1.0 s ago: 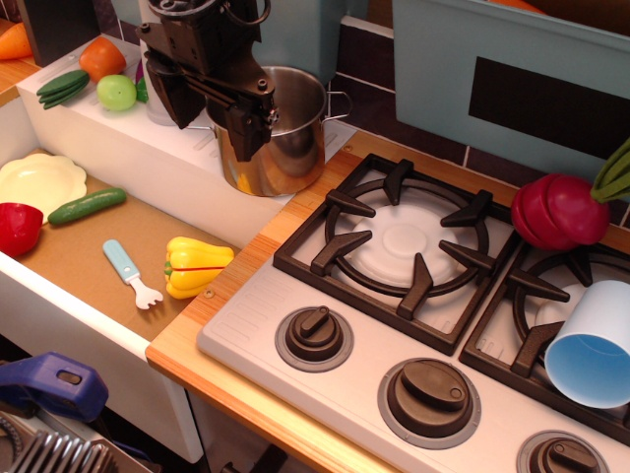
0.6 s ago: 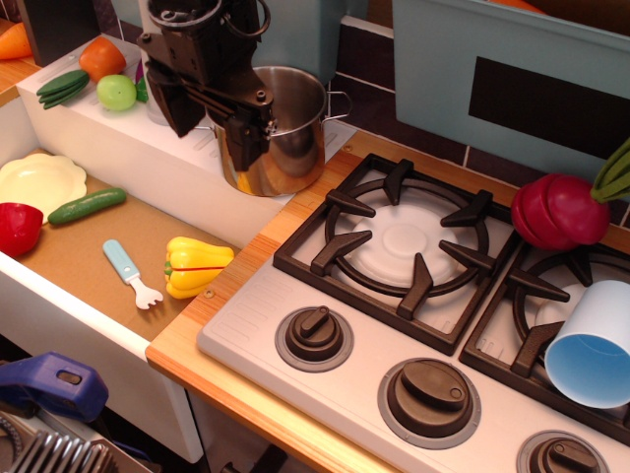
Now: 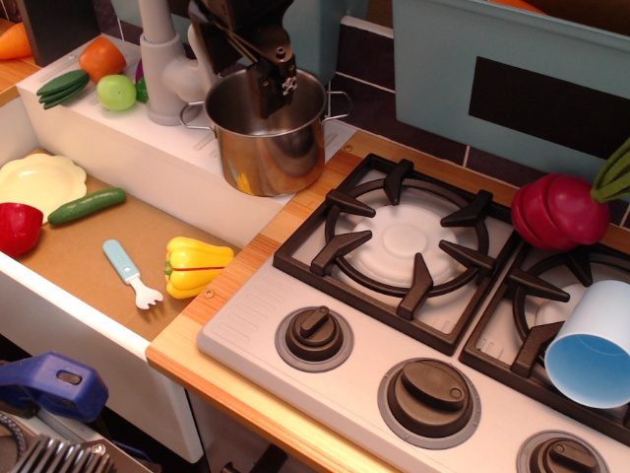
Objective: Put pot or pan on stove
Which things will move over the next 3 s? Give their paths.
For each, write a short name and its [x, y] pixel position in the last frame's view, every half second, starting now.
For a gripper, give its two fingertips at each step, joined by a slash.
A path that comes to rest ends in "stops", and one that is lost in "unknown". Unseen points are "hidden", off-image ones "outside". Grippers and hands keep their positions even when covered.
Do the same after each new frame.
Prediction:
stainless steel pot: [268, 130] [268, 130] [268, 130] [248, 131] [263, 103] [333, 128] [387, 167]
black robot gripper: [217, 74]/[265, 117] [259, 109]/[303, 152] [259, 139]/[303, 177] [272, 158]/[285, 172] [304, 135]/[312, 144] [388, 161]/[397, 169] [448, 200]/[458, 207]

